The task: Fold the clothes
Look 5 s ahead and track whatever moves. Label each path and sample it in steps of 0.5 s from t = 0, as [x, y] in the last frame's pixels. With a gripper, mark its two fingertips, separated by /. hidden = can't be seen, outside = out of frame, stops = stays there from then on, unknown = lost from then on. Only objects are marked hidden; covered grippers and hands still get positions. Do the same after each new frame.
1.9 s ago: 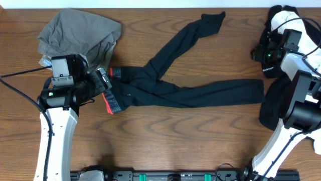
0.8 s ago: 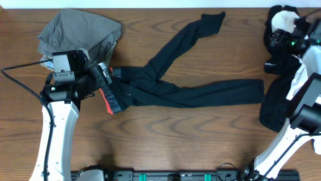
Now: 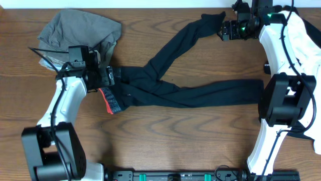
black leggings with red-trimmed waistband: [175, 81] [175, 81] [175, 83] [174, 84] [174, 86] [174, 88] [174, 89] [174, 89] [174, 89] [173, 89] [170, 89]
robot's left gripper: [95, 80]/[114, 76] [104, 78]/[115, 78] [111, 86]/[111, 86] [107, 98]/[108, 98] [125, 116]/[126, 116] [116, 141]/[133, 135] [111, 97]/[132, 90] [113, 83]/[130, 79] [109, 82]/[125, 78] [115, 81]/[119, 80] [113, 58]/[114, 58]
robot's right gripper: [218, 32]/[237, 31] [218, 35]/[236, 34] [218, 35]/[236, 34] [218, 35]/[236, 34] [218, 37]/[236, 36] [218, 37]/[236, 36] [218, 37]/[236, 36] [218, 39]/[236, 38] [218, 42]/[236, 41] stops

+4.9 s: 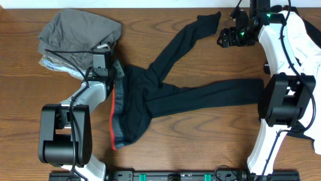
robot's left gripper: [115, 65]/[116, 65] [107, 35]/[109, 34] [105, 53]/[120, 49] [110, 55]/[126, 53] [110, 59]/[126, 56] [110, 61]/[126, 58] [110, 62]/[126, 59] [116, 64]/[135, 66] [130, 72]/[131, 72] [132, 72]/[133, 72] [126, 56]/[127, 56]
robot's right gripper: [218, 42]/[236, 41] [218, 38]/[236, 37] [215, 22]/[230, 20] [205, 26]/[212, 26] [230, 39]/[230, 39] [251, 60]/[251, 61] [253, 62]/[270, 68] [233, 55]/[250, 59] [223, 57]/[239, 59] [221, 58]/[237, 60] [215, 61]/[231, 62]

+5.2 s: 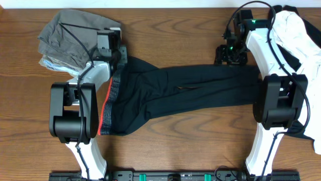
black leggings with red-trimmed waistband: [171, 90] [171, 90] [171, 90] [173, 86] [174, 80] [175, 77] stops
robot's left gripper: [122, 49]/[122, 49] [132, 56]/[132, 56] [132, 60]/[133, 60] [132, 58]/[133, 58] [123, 49]/[124, 49] [121, 47]/[121, 47] [121, 47]/[121, 47] [121, 48]/[121, 48] [120, 49]/[120, 49] [110, 43]/[111, 43] [114, 48]/[115, 48]
robot's right gripper: [216, 64]/[230, 65] [234, 66]/[242, 68] [234, 70]/[241, 72] [235, 58]/[243, 60] [232, 48]/[246, 50] [231, 41]/[248, 44] [245, 44]/[260, 49] [267, 46]/[284, 53] [277, 42]/[294, 50] [258, 36]/[274, 42] [240, 36]/[256, 41]

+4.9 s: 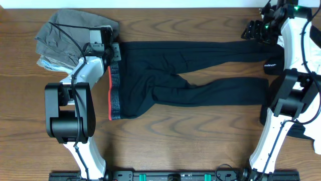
black leggings with red-trimmed waistband: [178, 77] [178, 77] [178, 77] [178, 77] [178, 77] [178, 77] [178, 77] [178, 77] [176, 75] [174, 74] [173, 72]
stack of folded grey clothes: [77, 42] [77, 42] [75, 41] [72, 40] stops
robot's left gripper: [113, 49]/[114, 49] [106, 46]/[107, 46] [106, 44]/[106, 44] [100, 37]/[101, 37] [100, 34]/[101, 34] [108, 55]/[117, 55] [119, 72]/[119, 72] [115, 79]/[116, 79] [116, 79]/[116, 79] [112, 67]/[113, 67] [97, 66]/[98, 66]
robot's right gripper: [243, 36]/[259, 41] [234, 36]/[250, 40] [231, 36]/[247, 40] [225, 37]/[241, 40] [221, 37]/[237, 39] [221, 38]/[238, 40] [222, 39]/[238, 41] stops

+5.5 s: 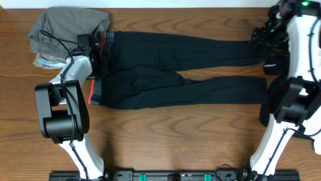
robot's left gripper: [98, 72]/[103, 71] [79, 67]/[99, 62] [80, 86]/[99, 72] [81, 95]/[98, 78] [90, 116]/[101, 97] [93, 111]/[103, 93] [98, 100]/[99, 99] [99, 104]/[99, 103] stops
robot's right gripper: [250, 47]/[272, 54] [261, 47]/[282, 55] [284, 51]/[309, 66] [265, 82]/[281, 102] [262, 83]/[271, 102] [263, 83]/[271, 98] [262, 85]/[270, 98] [257, 92]/[265, 104] [255, 99]/[261, 110] [258, 96]/[263, 106] [257, 92]/[261, 98]

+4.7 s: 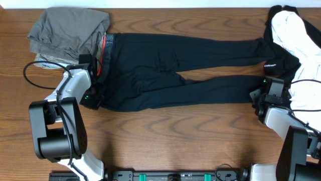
robot's left gripper: [99, 104]/[99, 104] [99, 104]/[99, 104] [98, 104]/[98, 104] [91, 100]/[91, 100] [83, 96]/[83, 95] [79, 103]/[80, 102] [78, 88]/[78, 87] [83, 72]/[83, 72] [94, 63]/[95, 63] [95, 52]/[95, 52] [88, 53]/[102, 36]
robot's right gripper: [260, 92]/[264, 101] [252, 89]/[257, 98] [253, 96]/[253, 97] [253, 96]/[253, 96] [273, 101]/[273, 101] [284, 102]/[284, 102] [287, 81]/[287, 81] [265, 61]/[265, 61] [260, 47]/[260, 47] [256, 42]/[256, 42] [252, 32]/[267, 45]

